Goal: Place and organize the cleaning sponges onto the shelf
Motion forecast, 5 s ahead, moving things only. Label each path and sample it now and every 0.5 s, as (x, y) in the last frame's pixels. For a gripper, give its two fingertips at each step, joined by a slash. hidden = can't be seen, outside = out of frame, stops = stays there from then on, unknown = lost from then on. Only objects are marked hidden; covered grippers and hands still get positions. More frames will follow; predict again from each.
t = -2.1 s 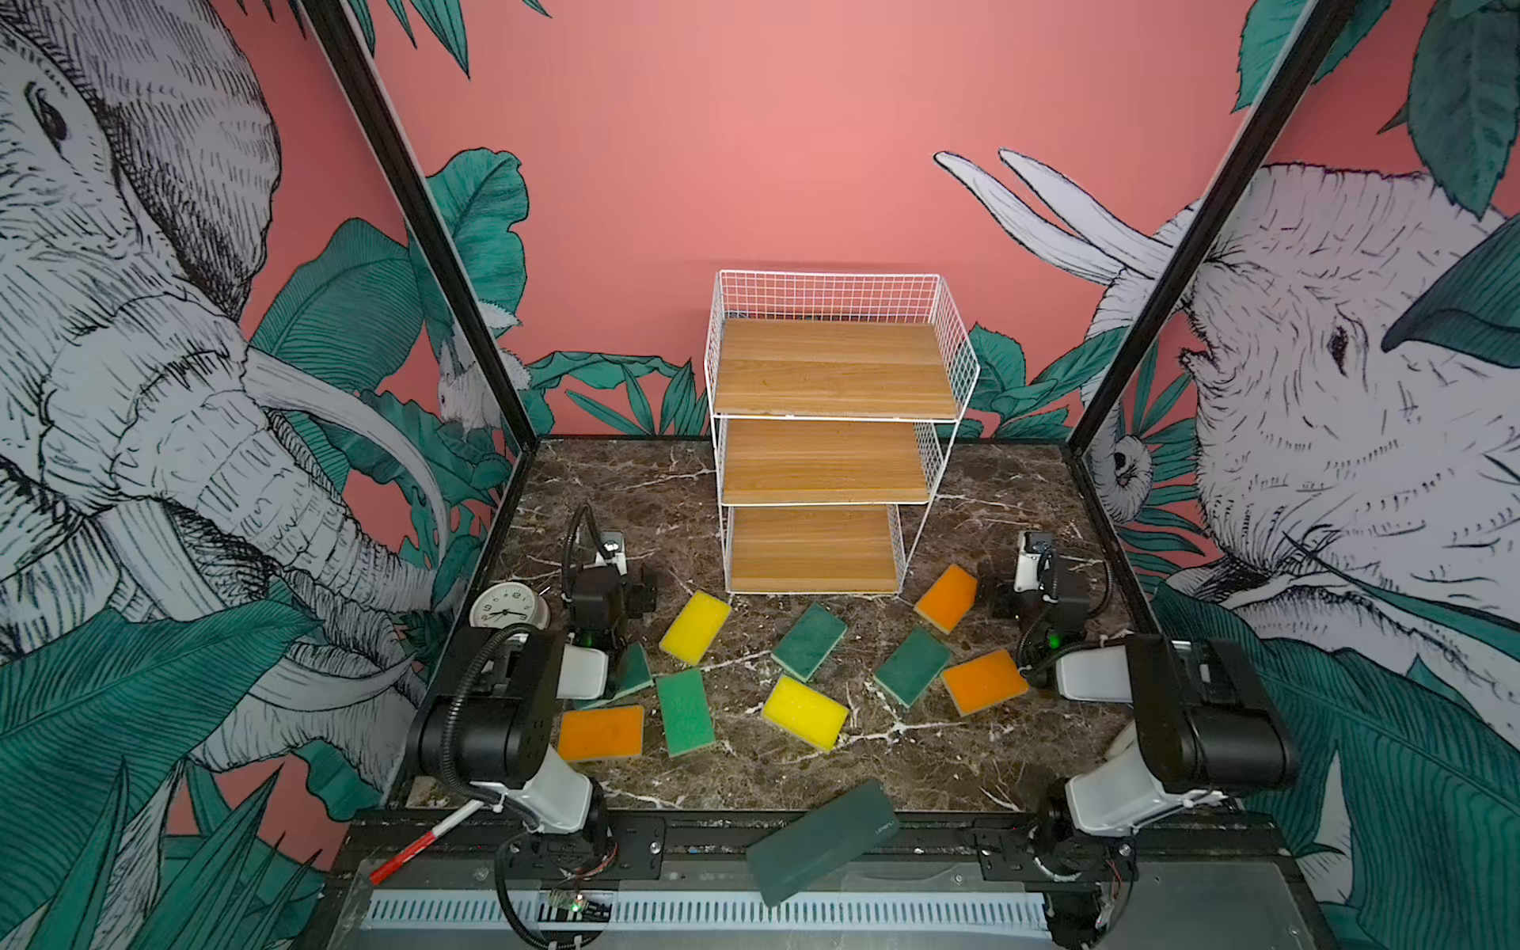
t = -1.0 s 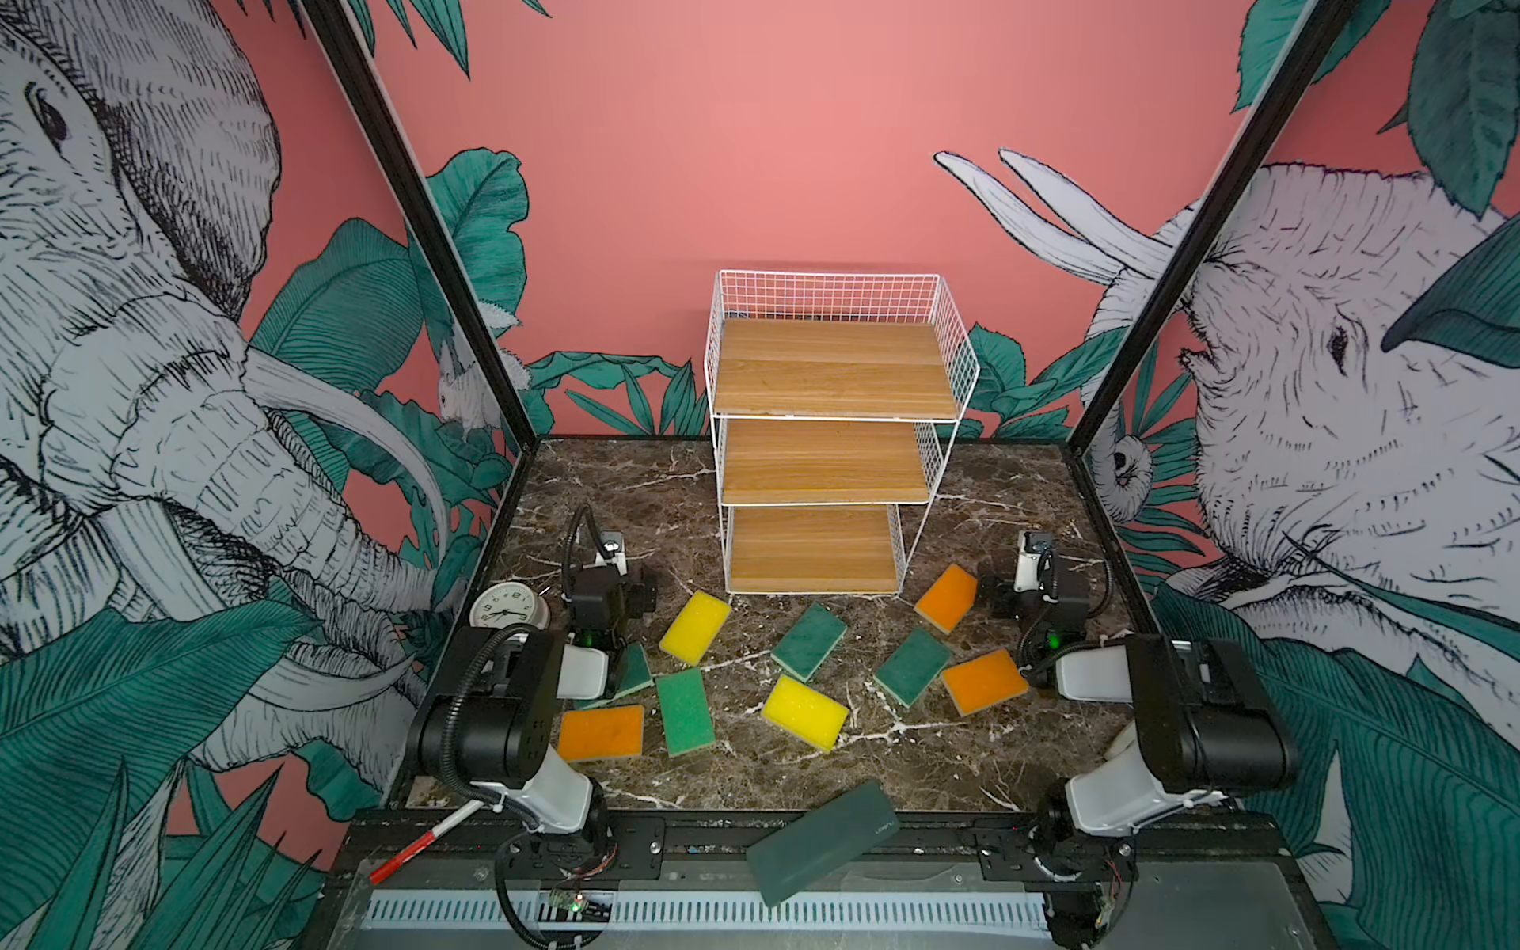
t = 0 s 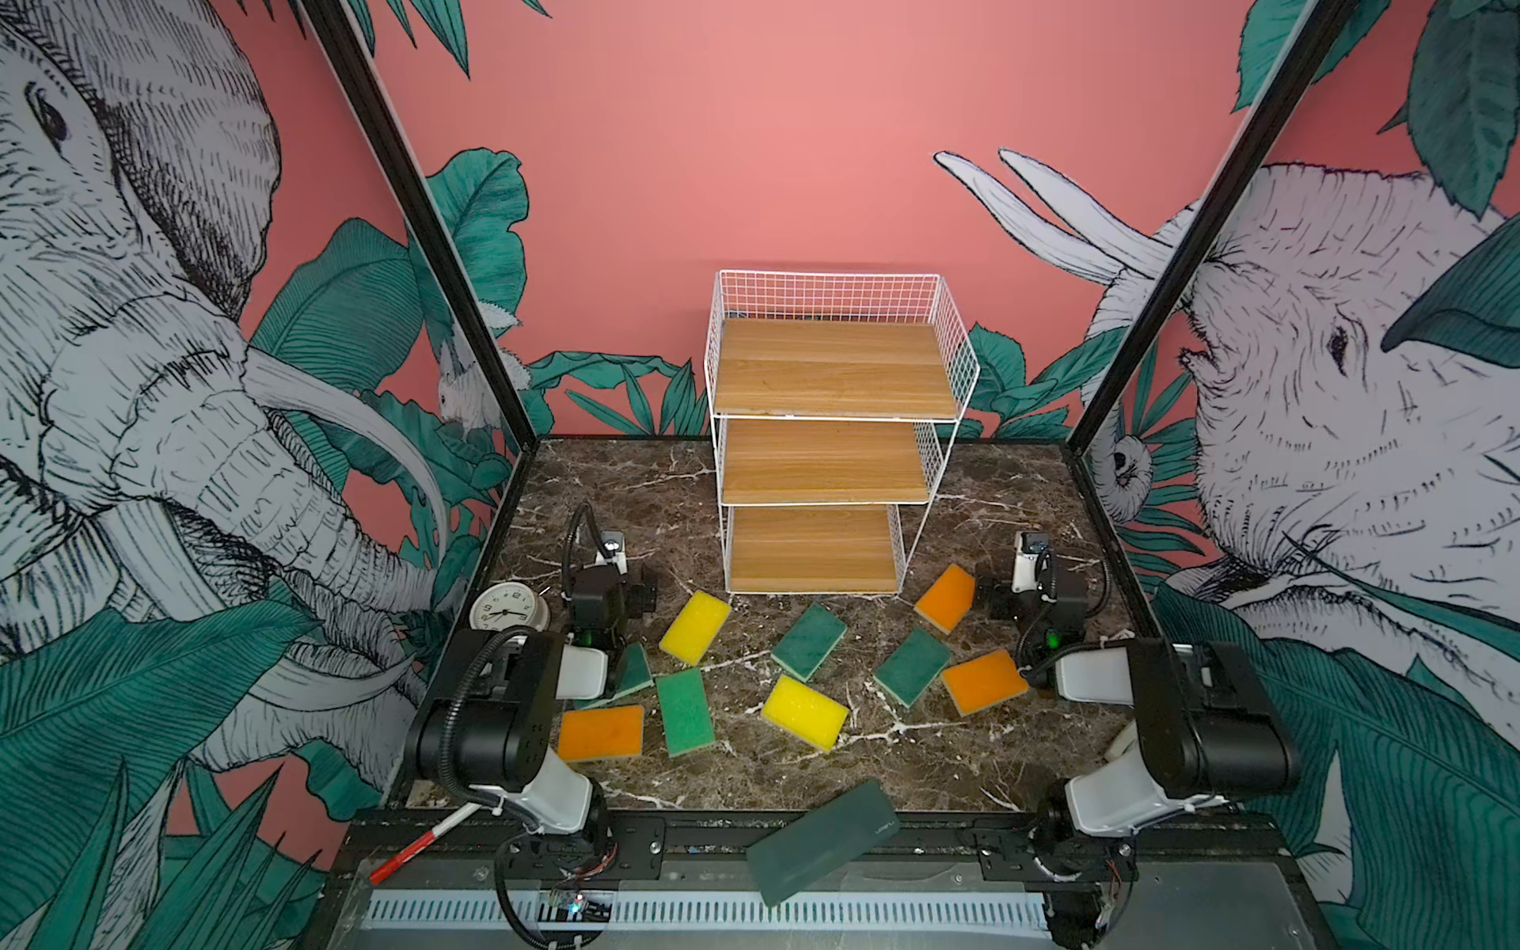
left gripper: (594, 584)/(651, 584) (587, 570)/(646, 570) (579, 566)/(638, 566) (573, 571)/(633, 569) stops
right gripper: (981, 587)/(1043, 587) (986, 591)/(1047, 590) (988, 603)/(1045, 599) (963, 651)/(1013, 627) (959, 680)/(1005, 651) (959, 690)/(1003, 657) (967, 689)/(1005, 655) (964, 682)/(1007, 655) (957, 670)/(1007, 660) (951, 670)/(1003, 660) (944, 670)/(998, 660)

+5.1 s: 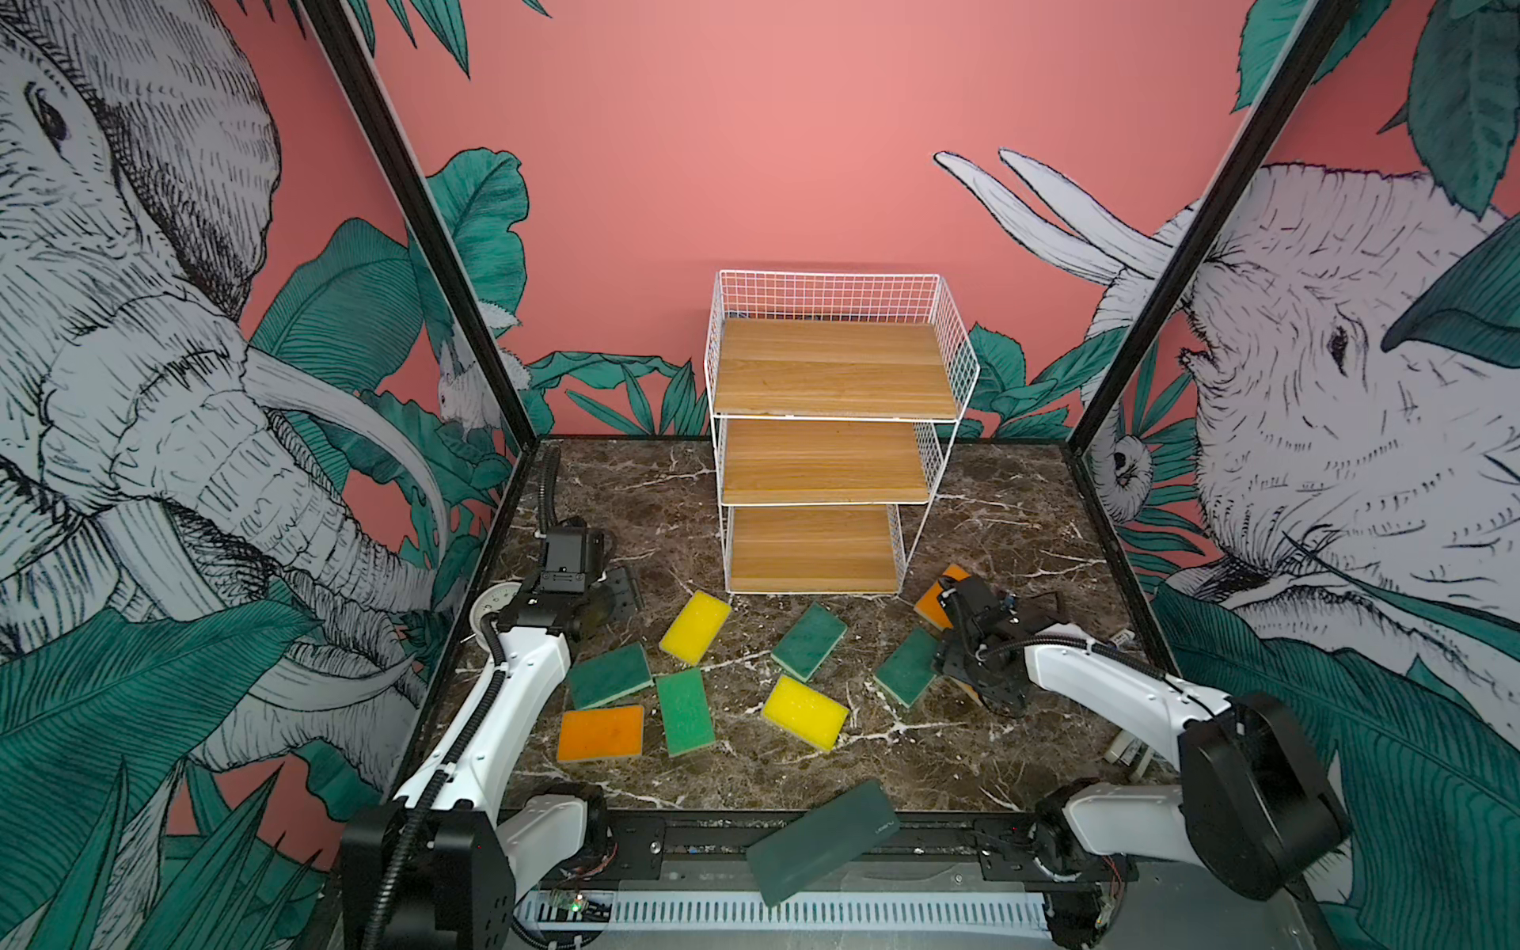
right gripper: (943, 670)/(997, 660) (946, 678)/(997, 664) (952, 686)/(999, 668) (955, 690)/(1000, 671) (956, 693)/(1000, 674) (958, 697)/(1000, 677) (958, 703)/(999, 681) (955, 708)/(997, 686) (950, 717)/(993, 696) (944, 716)/(986, 695) (937, 716)/(980, 694)

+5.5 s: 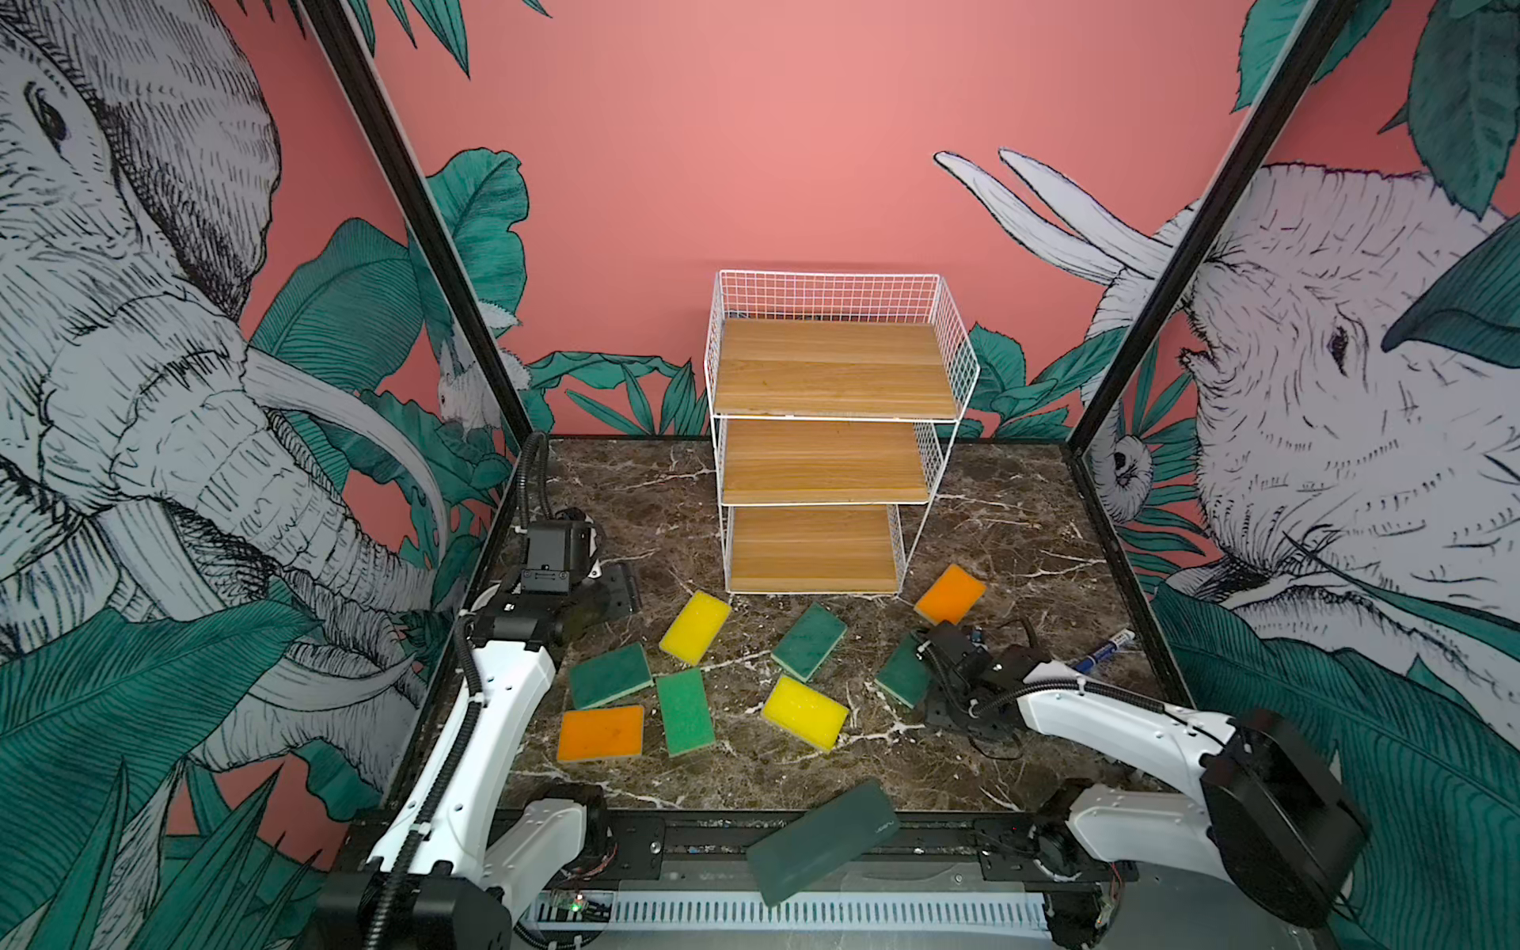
left gripper: (570, 572)/(629, 570) (570, 574)/(629, 571) (570, 575)/(629, 572) (574, 573)/(633, 570) (574, 569)/(633, 567) (573, 566)/(632, 563) (573, 560)/(632, 558) (575, 547)/(635, 544) (578, 533)/(637, 531) (580, 524)/(639, 521) (581, 521)/(640, 518)
right gripper: (931, 715)/(974, 693) (933, 712)/(976, 691) (937, 709)/(980, 688) (937, 694)/(980, 674) (931, 680)/(974, 662) (924, 666)/(969, 649) (917, 641)/(962, 625) (905, 569)/(953, 554) (893, 497)/(944, 484) (886, 443)/(938, 432) (887, 416)/(939, 406)

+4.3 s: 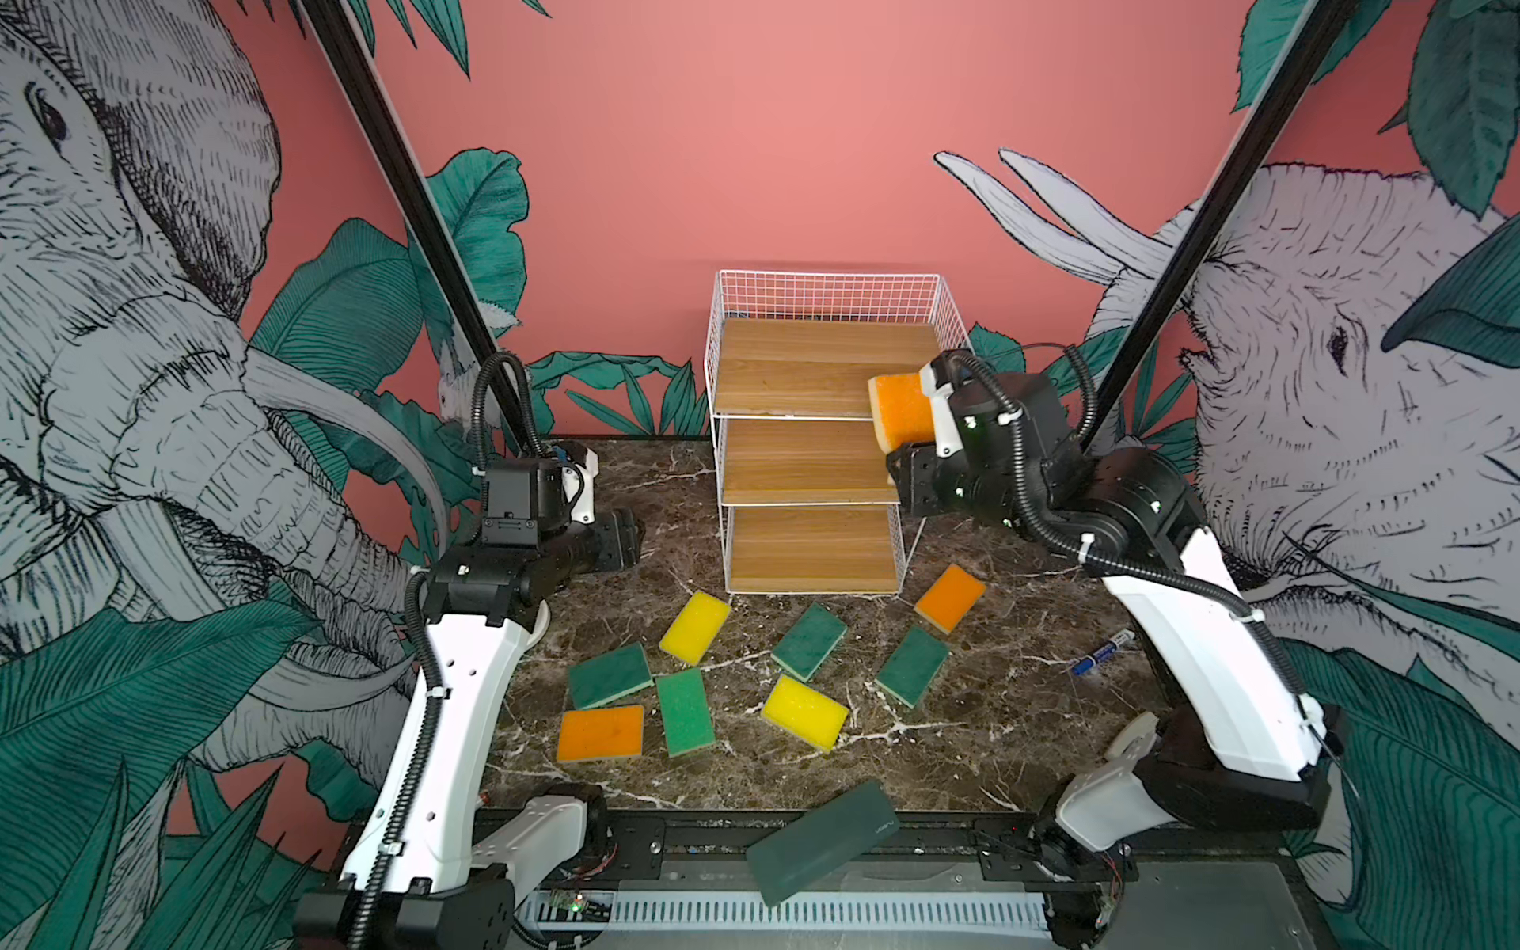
orange sponge: (903, 416) (905, 387) (908, 358) (907, 337) (902, 343) (905, 342) (902, 347) (897, 361) stops
right gripper: (886, 454)/(938, 442) (887, 426)/(939, 416) (888, 399)/(940, 391) (886, 379)/(938, 372) (879, 384)/(930, 378) (877, 382)/(932, 378) (873, 384)/(933, 379) (872, 389)/(933, 384) (875, 391)/(937, 387) (909, 375)/(967, 374) (894, 370)/(951, 369)

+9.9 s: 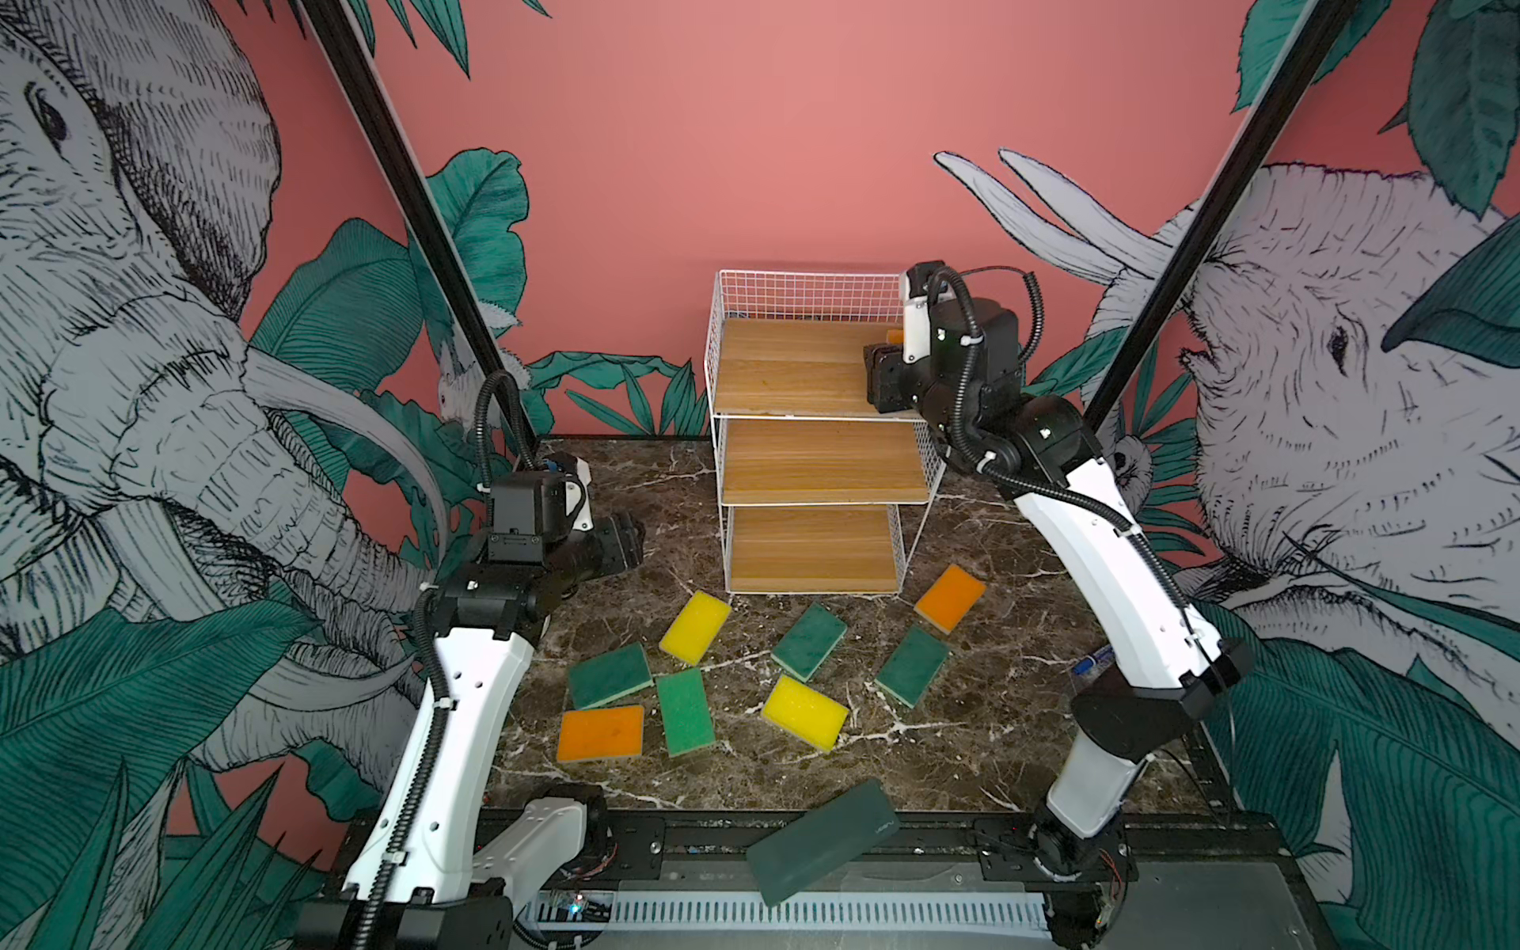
bright green sponge: (684, 710) (684, 710) (684, 710) (684, 710) (684, 710) (684, 710) (684, 710) (684, 710) (684, 710) hidden (684, 596)
left gripper: (582, 527)/(641, 525) (574, 535)/(634, 532) (574, 568)/(634, 568) (601, 613)/(657, 619) (638, 660)/(695, 667) (654, 687)/(711, 686) (657, 704)/(718, 700) (656, 713)/(720, 707) (659, 717)/(714, 712) (658, 681)/(711, 682) (653, 608)/(705, 615)
right gripper: (869, 351)/(924, 349) (881, 361)/(937, 357) (869, 464)/(926, 454) (859, 588)/(912, 573) (869, 617)/(919, 600) (870, 625)/(920, 607) (875, 635)/(925, 614) (882, 648)/(932, 625) (884, 653)/(933, 629) (880, 644)/(930, 620) (876, 639)/(926, 615)

